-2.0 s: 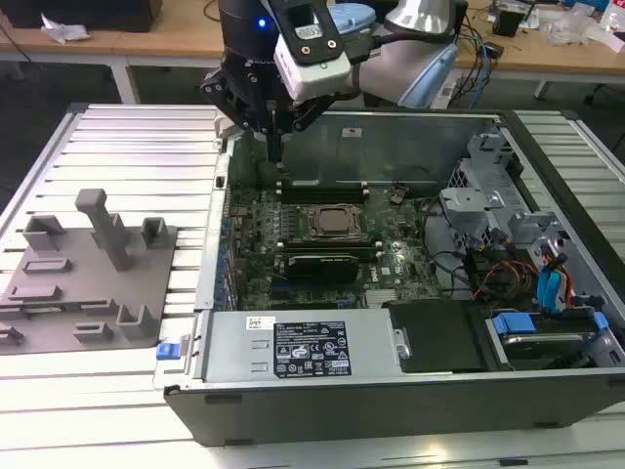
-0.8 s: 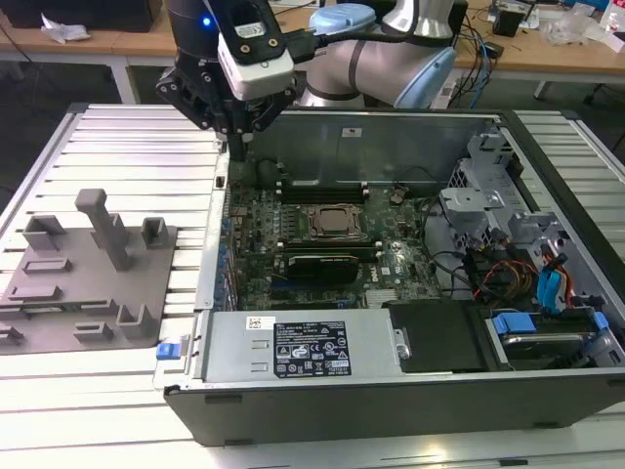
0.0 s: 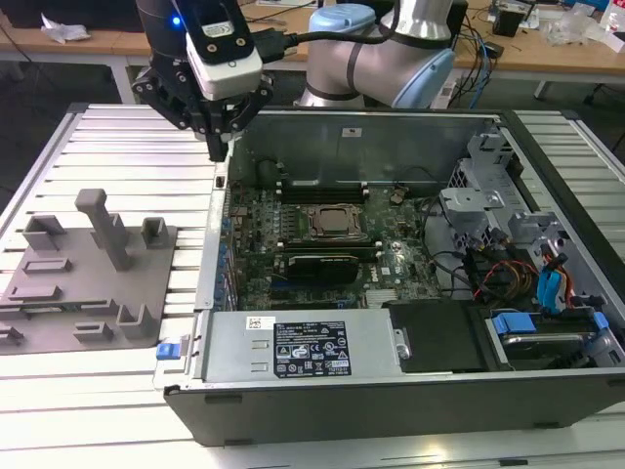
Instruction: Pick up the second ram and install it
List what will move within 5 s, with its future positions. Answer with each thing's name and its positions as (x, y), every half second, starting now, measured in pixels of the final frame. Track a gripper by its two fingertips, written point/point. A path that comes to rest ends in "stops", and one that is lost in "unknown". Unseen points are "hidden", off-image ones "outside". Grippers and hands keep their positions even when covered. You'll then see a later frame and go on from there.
black robot gripper: (215, 161)/(221, 161) (202, 161)/(207, 161) (188, 161)/(194, 161) (175, 161)/(181, 161) (162, 161)/(168, 161) (150, 161)/(156, 161) (137, 161)/(143, 161) (125, 161)/(131, 161) (110, 161)/(116, 161) (96, 161)/(102, 161) (83, 162)/(89, 161)

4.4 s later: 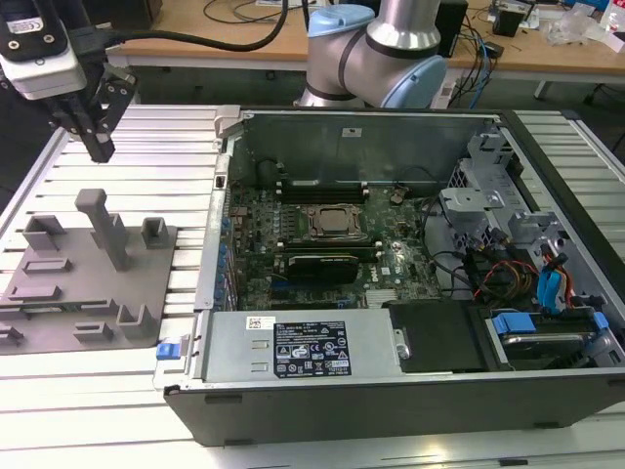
black robot gripper: (99, 161)/(104, 161) (86, 162)/(91, 161) (73, 162)/(78, 161) (60, 162)/(65, 161) (48, 162)/(54, 161) (36, 163)/(42, 162) (26, 165)/(32, 164) (20, 169)/(25, 168) (10, 174)/(16, 173) (5, 178)/(11, 177) (4, 180)/(9, 179)

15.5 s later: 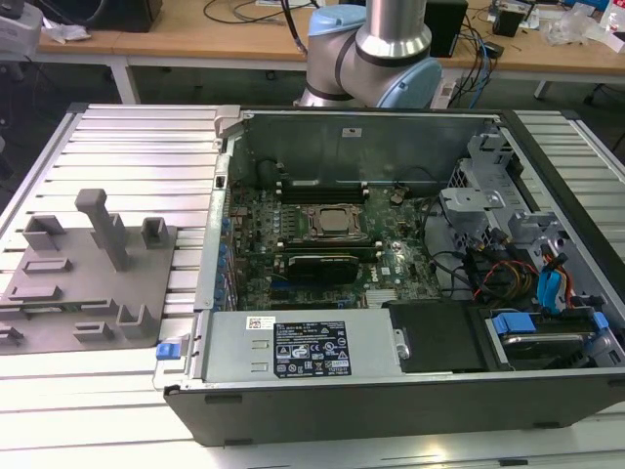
black robot gripper: (7, 178)/(11, 174) (7, 177)/(11, 173) (7, 177)/(11, 173) (7, 177)/(11, 173) (7, 177)/(11, 173) (6, 178)/(12, 172) (4, 180)/(13, 169) (3, 183)/(15, 169) (5, 187)/(16, 173) (6, 192)/(17, 177) (8, 196)/(18, 181)

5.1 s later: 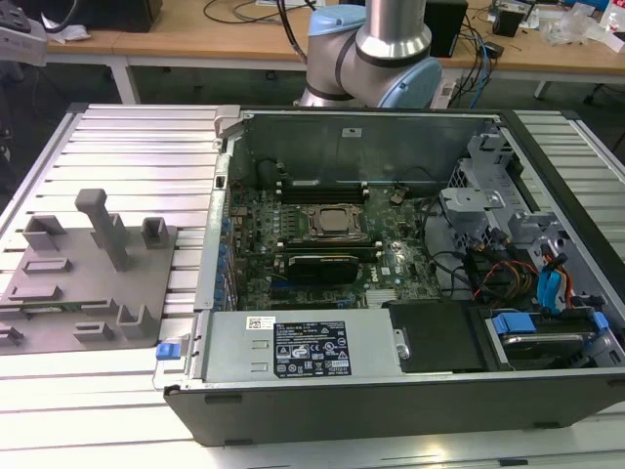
black robot gripper: (8, 196)/(19, 182) (12, 202)/(21, 187) (14, 205)/(23, 190) (16, 209)/(25, 193) (17, 213)/(27, 197) (20, 216)/(29, 201) (22, 220)/(31, 205) (24, 224)/(33, 209) (26, 228)/(36, 212) (31, 235)/(41, 220) (34, 240)/(44, 225)

